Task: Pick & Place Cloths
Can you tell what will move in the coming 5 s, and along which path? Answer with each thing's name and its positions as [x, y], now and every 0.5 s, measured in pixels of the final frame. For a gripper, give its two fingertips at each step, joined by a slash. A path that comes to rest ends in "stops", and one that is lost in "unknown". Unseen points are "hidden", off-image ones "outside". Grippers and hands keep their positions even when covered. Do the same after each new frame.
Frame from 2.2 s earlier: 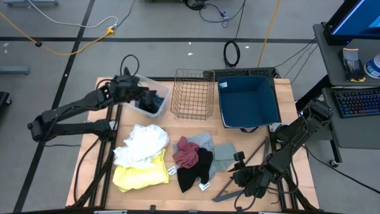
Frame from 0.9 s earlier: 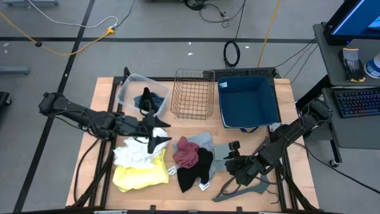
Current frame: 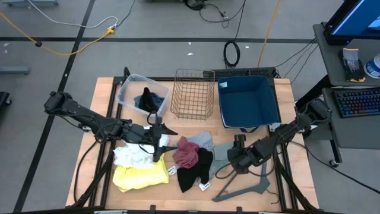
gray-green sock: [224, 156] [224, 156] [224, 156] [224, 157] [222, 157] [218, 157] [215, 154] [212, 146] [207, 136] [201, 132] [195, 131]
robot's left gripper: [178, 135]/[178, 148] [178, 135]/[178, 148] [178, 135]/[178, 148] [178, 135]/[178, 148] [178, 135]/[178, 148] [178, 135]/[178, 148] [179, 134]/[178, 148] [183, 141]/[181, 155] [193, 137]/[191, 151] [194, 132]/[193, 146] [194, 125]/[194, 139]
robot's right gripper: [233, 159]/[233, 148] [232, 156]/[232, 147] [232, 156]/[233, 150] [232, 156]/[232, 155] [229, 156]/[229, 156] [227, 155]/[227, 155] [225, 153]/[224, 153] [223, 143]/[223, 142] [217, 133]/[217, 133] [209, 129]/[209, 128] [201, 132]/[201, 132]

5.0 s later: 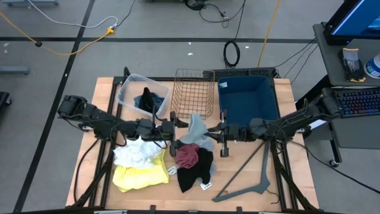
gray-green sock: [195, 131] [193, 131] [193, 133] [190, 128] [184, 112] [171, 97] [158, 86] [147, 85] [147, 94] [147, 98] [147, 100]
robot's left gripper: [194, 126]/[194, 140] [194, 125]/[195, 129] [194, 121]/[194, 122] [193, 112]/[193, 112] [185, 100]/[185, 100] [170, 85]/[170, 85] [154, 73]/[154, 73] [144, 71]/[144, 71] [141, 81]/[141, 81] [137, 90]/[137, 90] [141, 95]/[141, 95]
robot's right gripper: [202, 132]/[202, 131] [199, 136]/[199, 134] [199, 145]/[199, 142] [206, 161]/[205, 156] [213, 169]/[212, 164] [218, 176]/[216, 171] [220, 178]/[218, 173] stops

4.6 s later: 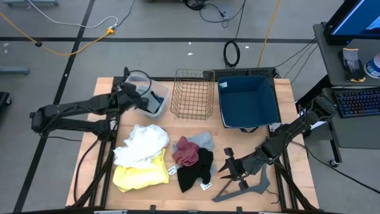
robot's left gripper: [138, 91]/[139, 91] [141, 95]/[141, 95] [140, 97]/[145, 99] [144, 93]/[151, 95] [146, 91]/[153, 92] [154, 96]/[160, 101] [169, 114]/[171, 124] [177, 138]/[178, 150] [183, 145]/[184, 156] [186, 150]/[186, 160] [185, 153]/[186, 163]

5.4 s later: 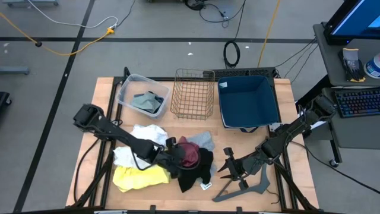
maroon cloth: [186, 153] [186, 153] [187, 153] [188, 154] [192, 158] [190, 158] [183, 163] [170, 178] [157, 190] [150, 195] [158, 190]
robot's left gripper: [185, 153]/[187, 162] [187, 153]/[188, 161] [188, 159]/[188, 160] [188, 159]/[188, 159] [187, 158]/[187, 158] [182, 149]/[182, 149] [175, 161]/[175, 161] [166, 175]/[166, 175] [150, 188]/[150, 188] [144, 195]/[144, 195] [157, 185]/[156, 186]

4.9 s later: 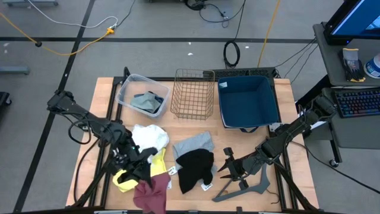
maroon cloth: [151, 195] [180, 160] [190, 121] [190, 95] [189, 84] [193, 83] [192, 89] [192, 94] [192, 97] stops
robot's left gripper: [150, 191]/[150, 191] [178, 147]/[178, 147] [184, 107]/[184, 107] [181, 83]/[181, 83] [185, 75]/[185, 75] [193, 71]/[193, 72] [192, 78]/[193, 79] [192, 88]/[193, 88] [190, 92]/[193, 94] [190, 88]/[196, 93] [198, 105]/[200, 114]

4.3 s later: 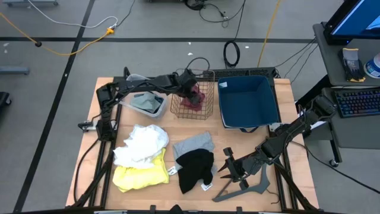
black cloth with tag: [195, 169] [195, 169] [195, 169] [195, 169] [195, 169] [195, 169] [195, 169] [196, 169] [196, 168] [195, 166] [190, 183]
robot's left gripper: [190, 92]/[195, 96] [194, 91]/[198, 98] [199, 129]/[199, 141] [196, 152]/[195, 165] [196, 159]/[195, 170] [198, 159]/[198, 169] [197, 157]/[198, 166] [198, 163]/[198, 163] [199, 164]/[199, 165] [195, 153]/[195, 153] [189, 169]/[189, 169]

